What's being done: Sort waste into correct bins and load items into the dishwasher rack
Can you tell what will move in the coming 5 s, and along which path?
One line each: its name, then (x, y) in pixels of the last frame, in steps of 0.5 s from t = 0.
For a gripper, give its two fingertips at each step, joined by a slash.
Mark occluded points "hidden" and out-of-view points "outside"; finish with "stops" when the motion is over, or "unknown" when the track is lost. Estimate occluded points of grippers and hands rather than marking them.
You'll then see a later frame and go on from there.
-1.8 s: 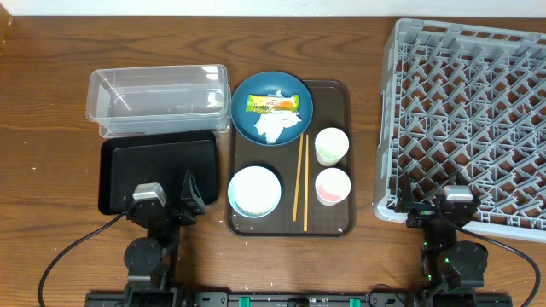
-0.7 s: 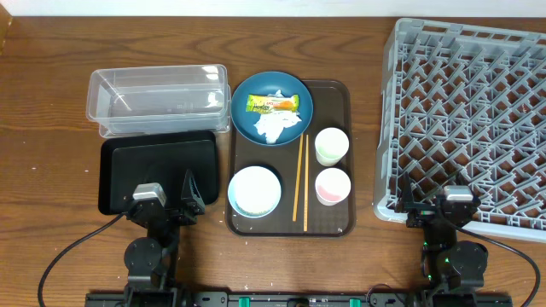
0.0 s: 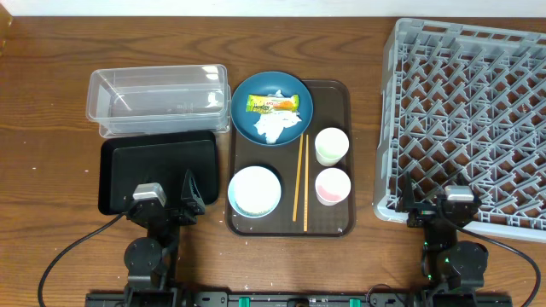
yellow snack wrapper: (272, 103) (272, 103) (272, 103) (272, 103) (272, 103) (273, 104) hidden hidden hidden (164, 101) (164, 101)
crumpled white tissue: (276, 120) (276, 120) (276, 120) (276, 120) (276, 120) (277, 120) (284, 108) (224, 75) (196, 83) hidden hidden
left gripper: (128, 173)/(189, 170) (128, 172)/(189, 169) (167, 131)/(201, 155) (210, 90)/(218, 136) (257, 95)/(248, 136) (292, 104)/(275, 133) (288, 105)/(281, 116) (226, 78)/(225, 86) (194, 64)/(199, 90) (217, 78)/(224, 118) (289, 134)/(286, 161)
right gripper: (406, 172)/(462, 172) (416, 163)/(473, 165) (415, 159)/(443, 141) (414, 156)/(417, 121) (413, 157)/(417, 123) stops

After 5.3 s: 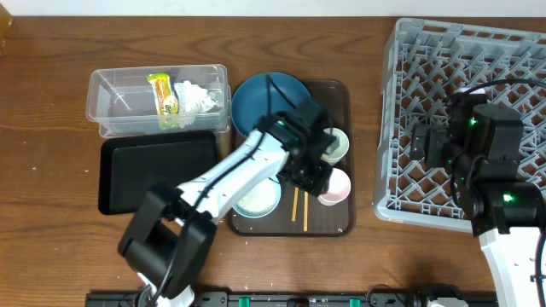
pink cup: (333, 186) (323, 175) (307, 115) (318, 90) (339, 98) (343, 93) (346, 87) (383, 89) (472, 90) hidden hidden
left gripper: (334, 171)/(321, 189) (315, 163)/(308, 172) (291, 112)/(286, 121) (301, 90)/(300, 95) (314, 101)/(313, 106) (298, 101)/(298, 108) (282, 102)/(283, 110) (251, 103)/(251, 111) (226, 101)/(226, 108) (225, 101)/(225, 108) (231, 101)/(231, 109)
right gripper: (413, 159)/(415, 125) (412, 154)/(413, 121) (388, 135)/(392, 100) (341, 115)/(355, 78) (344, 117)/(356, 80) (348, 110)/(362, 81) (352, 103)/(368, 82) (387, 101)/(407, 86) (471, 102)/(486, 85) outside outside

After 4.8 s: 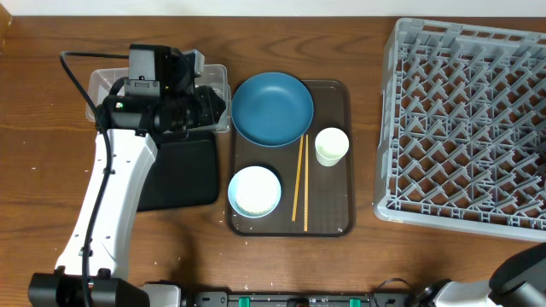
pale green cup: (331, 146) (331, 146) (331, 146) (330, 151) (302, 92) (311, 92) (312, 92) (311, 95) (439, 93) (516, 149) (517, 170)
left gripper: (225, 101)/(225, 108) (241, 102)/(241, 111) (299, 121)/(293, 137) (321, 144)/(313, 155) (288, 90)/(286, 97) (294, 90)/(293, 96) (294, 90)/(293, 96) (288, 88)/(286, 101) (226, 108)/(227, 126) (211, 113)/(212, 133) (210, 113)/(212, 133)
right gripper: outside outside (467, 116)/(476, 85) (467, 116)/(475, 85) (445, 115)/(446, 87) (345, 111)/(354, 85) (317, 113)/(328, 74) (316, 111)/(331, 84) (437, 107)/(450, 85) (504, 148)/(523, 152) (504, 159)/(527, 172)

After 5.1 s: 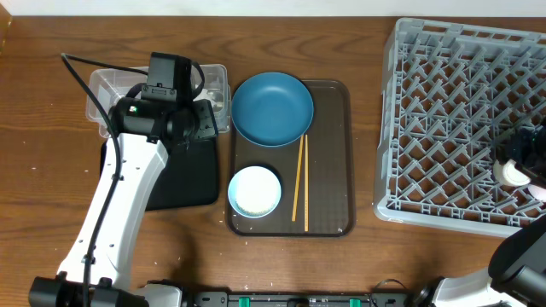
dark blue plate: (272, 109) (272, 109) (272, 109) (272, 109) (273, 109) (289, 102) hidden hidden hidden hidden hidden
left gripper: (210, 113)/(212, 133) (221, 121)/(222, 142) (251, 149)/(248, 167) (258, 157)/(255, 174) stops
right gripper: (502, 159)/(525, 172) (495, 143)/(520, 158) (417, 106)/(423, 87) (327, 105)/(328, 87) (305, 112)/(307, 101) (321, 102)/(323, 93) (377, 97)/(379, 88) (443, 95)/(445, 85) (508, 93)/(511, 82) (500, 87)/(502, 77) (485, 88)/(486, 76)

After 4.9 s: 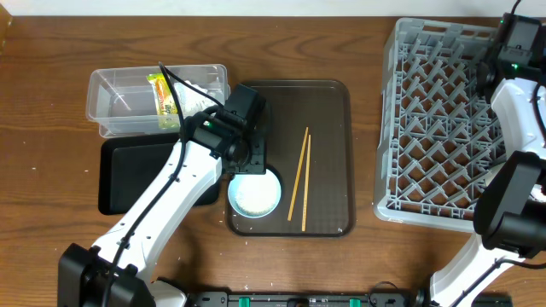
dark blue plate: hidden (525, 96) (511, 95) (503, 95) stops
light blue bowl: (254, 192) (254, 192) (254, 192) (254, 192) (247, 178) (218, 162) (190, 151) (175, 150) (163, 149) (165, 149) (194, 147)
white rice: (255, 193) (255, 193) (255, 193) (255, 193) (247, 180) (218, 163) (188, 157) (175, 171) (165, 182) stops
left gripper: (258, 157)/(255, 174) (260, 156)/(257, 173) (266, 173)/(277, 184) (271, 184)/(287, 191) (267, 181)/(274, 184) (237, 164)/(244, 167) (199, 137)/(200, 145) (169, 138)/(172, 143) (145, 138)/(150, 141) (149, 138)/(153, 142) (186, 137)/(189, 142)
right gripper: (483, 90)/(485, 80) (492, 84)/(492, 60) (446, 87)/(447, 58) (419, 91)/(420, 58) (419, 93)/(421, 60) stops

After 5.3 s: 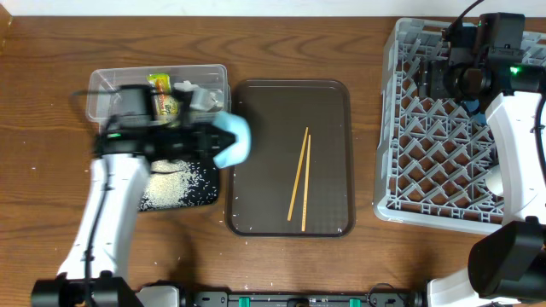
light blue bowl: (230, 140) (259, 139) (288, 138) (286, 139) (305, 110) (358, 56) (479, 34) (468, 56) hidden hidden (437, 64)
left gripper: (235, 135)/(235, 141) (253, 135)/(250, 142) (271, 136)/(266, 143) (241, 142)/(240, 153) (235, 143)/(235, 154) stops
right gripper: (419, 96)/(421, 62) (397, 96)/(397, 65) (375, 96)/(373, 68) (323, 128)/(317, 111) (327, 109)/(323, 96) (369, 64)/(367, 54) (493, 40)/(491, 31) (482, 58)/(480, 50) (452, 59)/(453, 40) (408, 69)/(411, 40) (340, 111)/(338, 83)

